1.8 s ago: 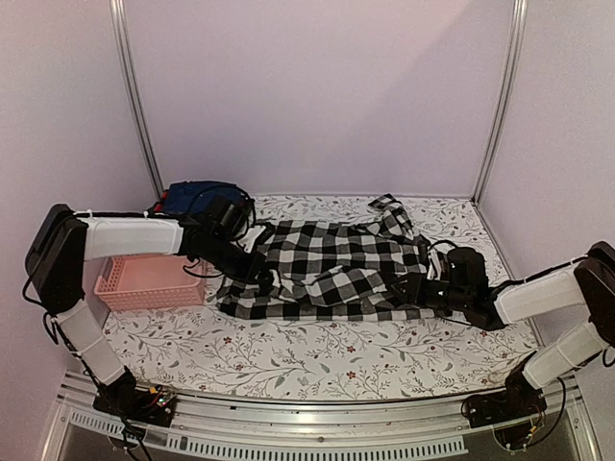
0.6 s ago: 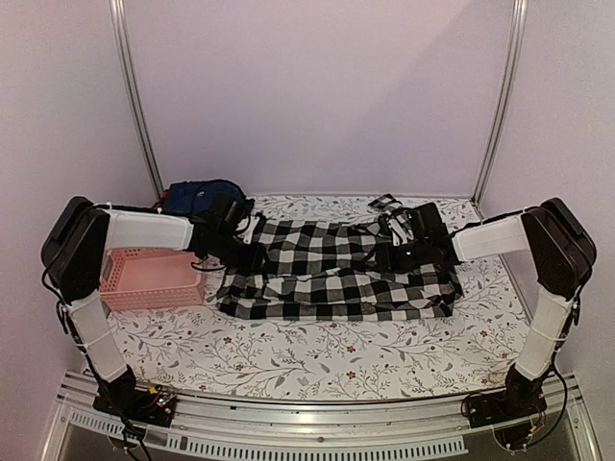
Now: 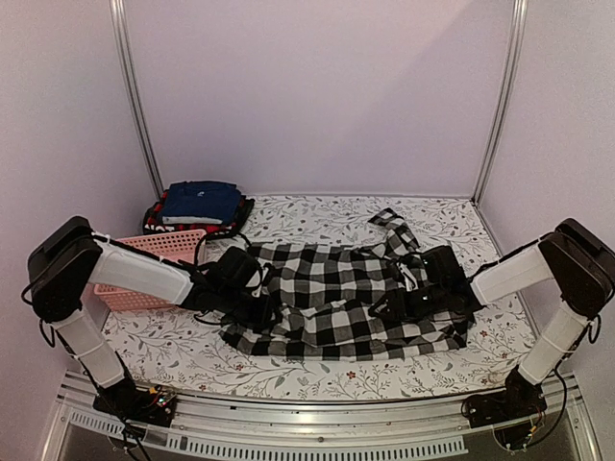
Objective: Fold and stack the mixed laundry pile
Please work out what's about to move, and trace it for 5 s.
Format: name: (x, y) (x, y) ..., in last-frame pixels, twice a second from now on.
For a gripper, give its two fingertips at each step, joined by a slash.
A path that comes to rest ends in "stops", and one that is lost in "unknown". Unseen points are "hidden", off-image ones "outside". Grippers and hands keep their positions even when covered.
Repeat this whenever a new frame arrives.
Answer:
black and white plaid shirt: (348, 303) (348, 310) (348, 317) (348, 316) (352, 309) (354, 302) (354, 299) stops
robot's left gripper: (270, 321)/(281, 322) (245, 263)/(279, 264) (243, 231)/(275, 229) (246, 227)/(278, 226) (241, 222)/(271, 222) (243, 236)/(263, 237) (248, 239)/(262, 241) (259, 246)/(267, 249) (261, 248)/(270, 252) (255, 250)/(263, 252) (260, 250)/(260, 250)
robot's right gripper: (370, 314)/(381, 315) (417, 236)/(434, 243) (401, 224)/(420, 225) (380, 244)/(396, 238) (397, 212)/(398, 212) (385, 150)/(386, 150) (371, 152)/(372, 152) (376, 151)/(377, 150) (383, 141)/(384, 141) stops

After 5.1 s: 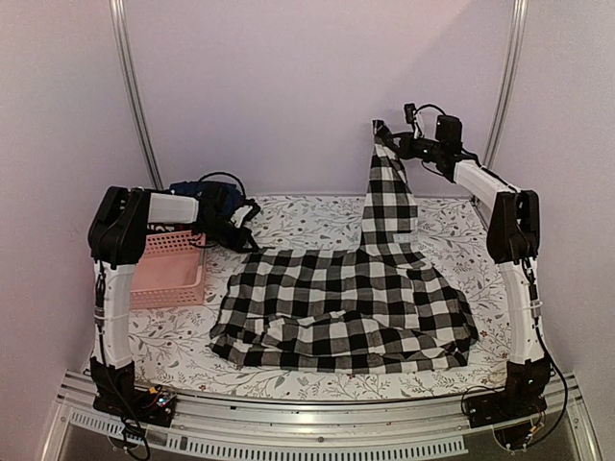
black and white plaid shirt: (350, 293) (349, 295) (348, 302) (350, 313) (351, 317) (348, 319) (345, 321) stops
robot's left gripper: (256, 249)/(257, 249) (253, 241)/(253, 241) (250, 259)/(250, 259) (246, 289)/(247, 289) (248, 287)/(248, 287) (244, 305)/(248, 312) (216, 214)/(248, 241) (308, 264)/(316, 310) (352, 282)/(352, 301) (364, 343)/(364, 344) (371, 330)/(371, 331)
robot's right gripper: (384, 139)/(385, 139) (387, 155)/(387, 155) (391, 180)/(392, 180) (420, 207)/(421, 207) (437, 224)/(437, 224) (436, 245)/(436, 245) (396, 275)/(397, 274) (361, 297)/(361, 297) (361, 311)/(360, 311) (384, 280)/(378, 268) (374, 290)/(378, 290)

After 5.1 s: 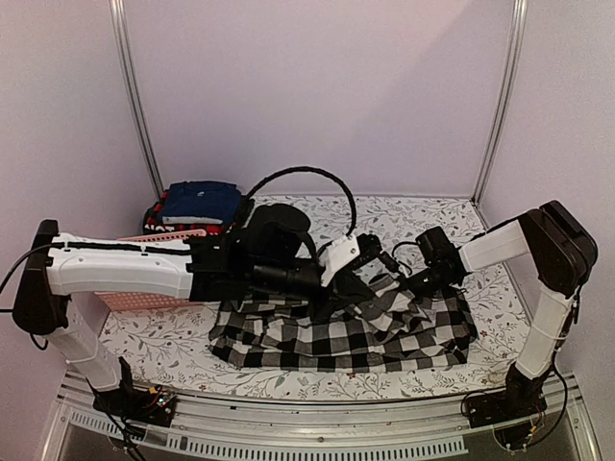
black and white plaid shirt: (344, 322) (343, 320) (343, 322) (341, 317) (340, 313) (337, 300) (333, 284) (338, 285) (350, 291) (345, 288) (341, 285)
robot's left gripper: (371, 294)/(372, 294) (304, 278)/(304, 278) (285, 285)/(286, 285) (272, 301)/(276, 301) (259, 262)/(283, 268) (243, 259)/(268, 262) (257, 265)/(274, 269) (265, 298)/(270, 300) (285, 331)/(294, 334) (292, 278)/(302, 280) (296, 298)/(298, 299)
robot's right gripper: (374, 307)/(378, 307) (377, 299)/(386, 299) (394, 263)/(408, 261) (389, 292)/(403, 290) (389, 294)/(404, 292) (364, 242)/(378, 237) (371, 229)/(389, 221) (382, 271)/(396, 269) (364, 245)/(376, 241) (375, 243)/(389, 240) (361, 266)/(372, 266)

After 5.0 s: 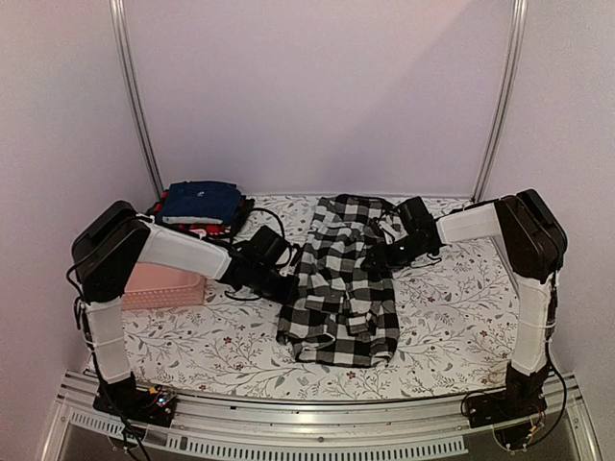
black and white plaid shirt: (341, 285) (341, 281) (341, 281) (341, 282) (341, 274) (341, 260) (341, 250) (340, 257) (339, 264) stops
robot's left gripper: (296, 298)/(298, 299) (277, 304)/(290, 306) (277, 334)/(291, 333) (297, 340)/(302, 340) (306, 349)/(307, 349) (310, 295)/(310, 295) (304, 242)/(305, 242) (308, 252)/(308, 252) (296, 281)/(300, 279) (284, 248)/(294, 245) (317, 289)/(325, 290)
robot's right gripper: (363, 269)/(374, 268) (376, 273)/(391, 272) (396, 314)/(410, 317) (386, 324)/(392, 326) (389, 332)/(389, 332) (385, 287)/(385, 287) (384, 239)/(385, 239) (378, 253)/(378, 253) (382, 281)/(386, 284) (396, 241)/(403, 247) (386, 296)/(390, 298)

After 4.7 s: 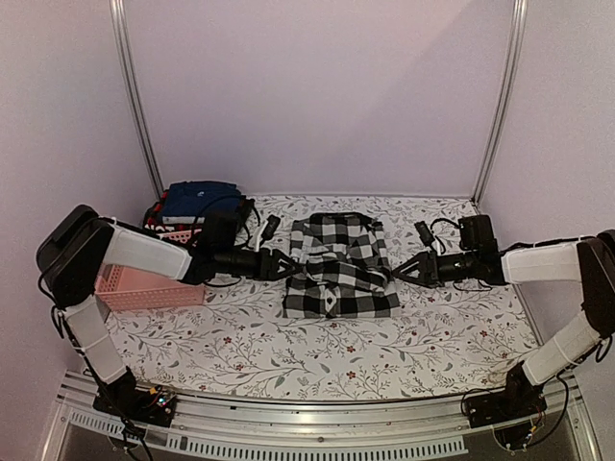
black and white plaid shirt: (340, 268) (340, 268) (340, 268) (341, 268) (342, 269) (342, 269) (342, 267) (346, 288) (348, 303) stops
robot's left gripper: (292, 270)/(301, 269) (322, 282)/(330, 282) (310, 240)/(319, 239) (312, 253)/(328, 255) (323, 298)/(336, 298) (322, 267)/(338, 269) (320, 262)/(334, 260) (297, 289)/(315, 291) (296, 298)/(313, 334) (322, 340)/(324, 367) (322, 340)/(322, 342)
robot's right gripper: (394, 273)/(399, 276) (376, 289)/(380, 291) (354, 234)/(360, 236) (365, 240)/(373, 242) (352, 292)/(358, 297) (353, 265)/(358, 270) (346, 261)/(350, 266) (351, 298)/(356, 302) (348, 248)/(350, 248) (340, 299)/(342, 299) (338, 301)/(339, 301)

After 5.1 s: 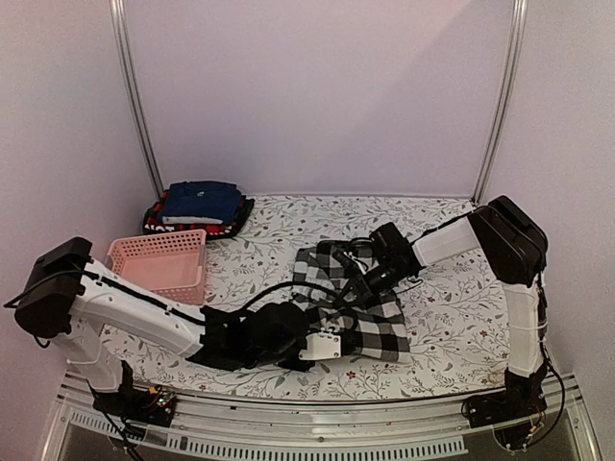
black and white plaid shirt: (348, 303) (346, 321) (345, 330) (347, 323) (349, 316) stops
robot's left gripper: (324, 335)/(324, 337) (326, 338)/(326, 340) (326, 323)/(326, 326) (334, 283)/(334, 287) (328, 279)/(328, 286) (293, 248)/(304, 268) (276, 272)/(291, 277) (290, 280)/(301, 280) (289, 273)/(291, 273) (281, 275)/(290, 273) (296, 277)/(302, 275)
robot's right gripper: (335, 307)/(336, 307) (334, 355)/(336, 352) (356, 261)/(362, 259) (349, 291)/(353, 290) (367, 267)/(377, 266) (406, 266)/(418, 270) (411, 280)/(419, 285) (395, 285)/(400, 290) (390, 279)/(393, 282) stops

